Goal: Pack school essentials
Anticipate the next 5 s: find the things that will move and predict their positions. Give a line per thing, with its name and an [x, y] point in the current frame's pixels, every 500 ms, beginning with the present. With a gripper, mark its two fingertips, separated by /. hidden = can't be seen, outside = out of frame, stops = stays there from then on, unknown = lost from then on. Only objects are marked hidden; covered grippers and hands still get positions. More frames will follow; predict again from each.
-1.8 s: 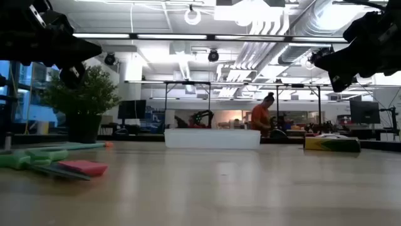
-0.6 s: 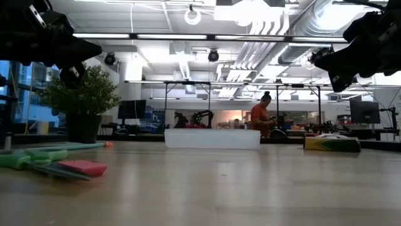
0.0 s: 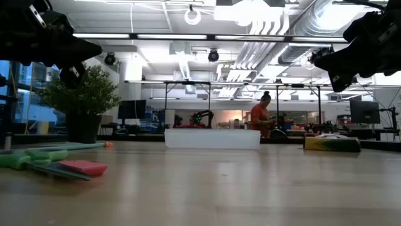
robot's left gripper: [101, 51]/[101, 51] [101, 51]/[101, 51] [101, 51]/[101, 51] [102, 51]/[102, 51] [110, 4]/[110, 4] [140, 1]/[140, 1] outside [143, 13]/[144, 3] [142, 16]/outside [87, 80]/[97, 70] [48, 131]/[61, 132]

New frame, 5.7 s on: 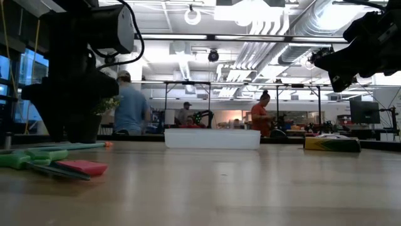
green-handled scissors: [34, 162] [34, 162] [34, 162] [34, 162] [35, 162] [48, 161] [58, 160] [76, 131] [142, 71] [203, 23] hidden
pink eraser: [82, 168] [82, 168] [82, 168] [82, 168] [82, 168] [109, 166] [126, 165] stops
robot's left gripper: [57, 141]/[72, 141] [76, 115]/[76, 103] [83, 104]/[71, 97] [71, 136]/[50, 135] [69, 156]/[47, 159] [68, 158]/[58, 159] [61, 158]/[60, 158] [78, 139]/[77, 139] [134, 94]/[134, 94] [208, 44]/[208, 44] [222, 4]/[222, 3]

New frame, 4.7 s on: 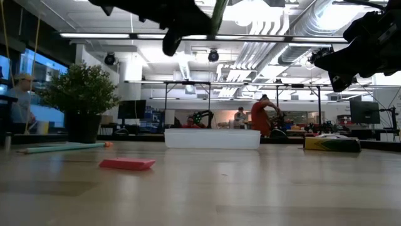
green-handled scissors: [219, 9] hidden hidden [219, 16] [207, 70] [204, 119] [206, 128] [206, 129] [204, 132] [203, 135] [203, 137]
robot's left gripper: [218, 28]/[218, 27] outside outside [218, 11]/[218, 10] [201, 82]/[201, 82] [189, 130]/[189, 130] [183, 138]/[184, 138] [187, 134]/[187, 134] [180, 141]/[180, 141] [180, 144]/[180, 144] [183, 141]/[184, 141]

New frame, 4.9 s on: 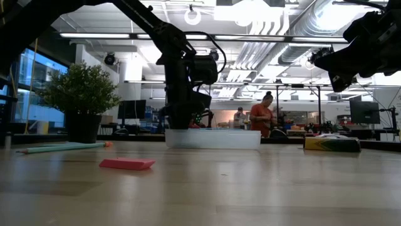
robot's left gripper: [181, 143]/[182, 143] [185, 138]/[188, 139] [198, 72]/[203, 68] outside outside outside outside [107, 30]/[107, 30] [102, 30]/[102, 30] [101, 27]/[101, 27] [101, 27]/[101, 27]
robot's right gripper: [314, 67]/[314, 67] [314, 67]/[314, 67] [314, 66]/[314, 66] [314, 66]/[314, 66] [314, 66]/[314, 66] [314, 65]/[314, 65] [314, 64]/[314, 64] [314, 64]/[314, 64] [309, 63]/[309, 63] [306, 6]/[306, 6] [284, 0]/[284, 0]

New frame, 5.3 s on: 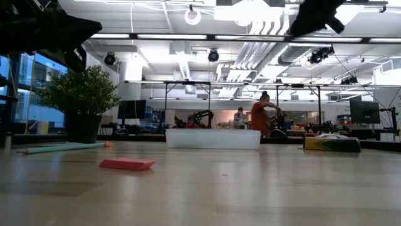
robot's right gripper: [289, 37]/[292, 40] [303, 87]/[315, 86] [330, 129]/[333, 129] [329, 133]/[330, 133] [325, 142]/[325, 142] [310, 136]/[310, 136] [312, 129]/[312, 129] [316, 140]/[316, 140] [309, 141]/[309, 141] [297, 137]/[297, 137] [306, 139]/[306, 139]

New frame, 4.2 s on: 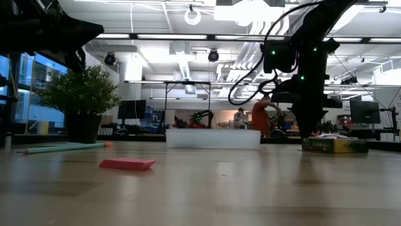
yellow and green crayon box: [335, 146] [337, 146] [340, 146] [344, 146] [349, 146] [349, 146] [349, 146] [341, 146] [332, 145] [326, 145] [326, 145]
robot's left gripper: [104, 30]/[104, 30] [104, 30]/[104, 30] [104, 30]/[104, 30] [106, 26]/[106, 26] [156, 19]/[156, 19] outside outside outside outside [228, 31]/[228, 31] [295, 88]/[295, 88]
robot's right gripper: [306, 139]/[306, 139] [300, 138]/[300, 138] [316, 140]/[316, 140] [303, 106]/[303, 106] [330, 83]/[330, 83] [281, 39]/[281, 39] [329, 86]/[329, 86] [385, 136]/[385, 136] [343, 146]/[343, 146] [346, 103]/[346, 103] [343, 113]/[343, 113]

